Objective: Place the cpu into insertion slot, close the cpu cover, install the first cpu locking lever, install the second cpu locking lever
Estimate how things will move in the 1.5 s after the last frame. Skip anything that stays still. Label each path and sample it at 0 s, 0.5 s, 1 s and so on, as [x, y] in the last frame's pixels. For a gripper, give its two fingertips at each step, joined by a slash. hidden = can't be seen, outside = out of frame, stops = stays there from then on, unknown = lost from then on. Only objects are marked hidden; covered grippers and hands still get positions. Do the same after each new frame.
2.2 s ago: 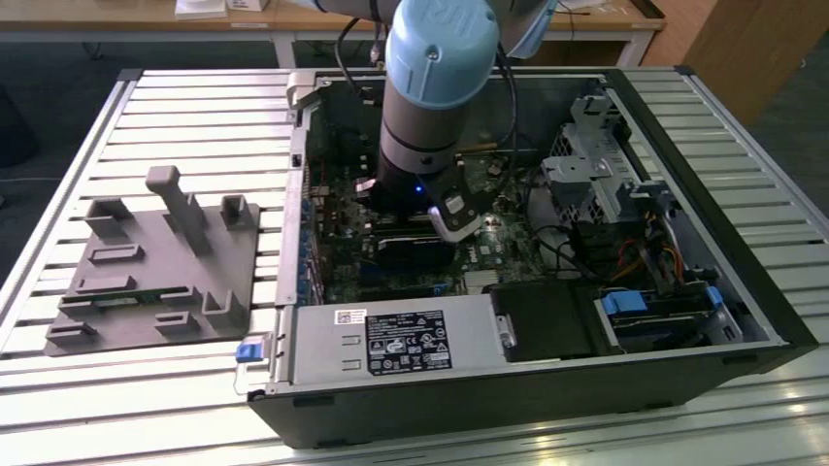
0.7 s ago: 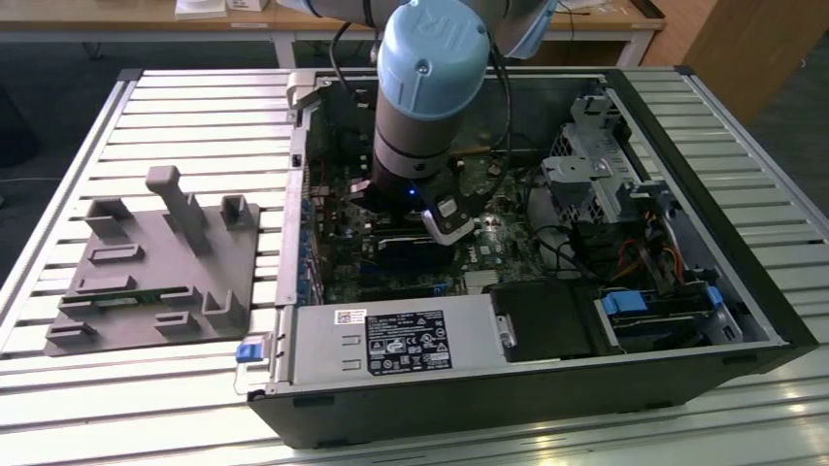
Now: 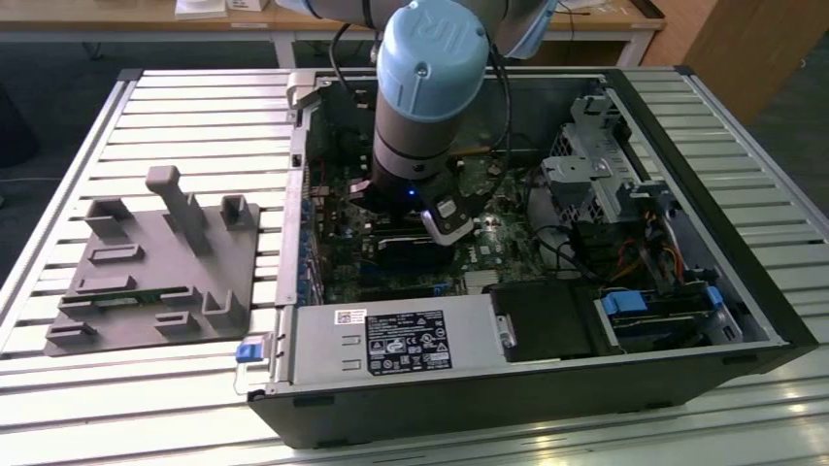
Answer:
gripper: [396, 228]/[395, 228] [396, 225]/[395, 225] [396, 214]/[395, 214] [396, 206]/[395, 206]

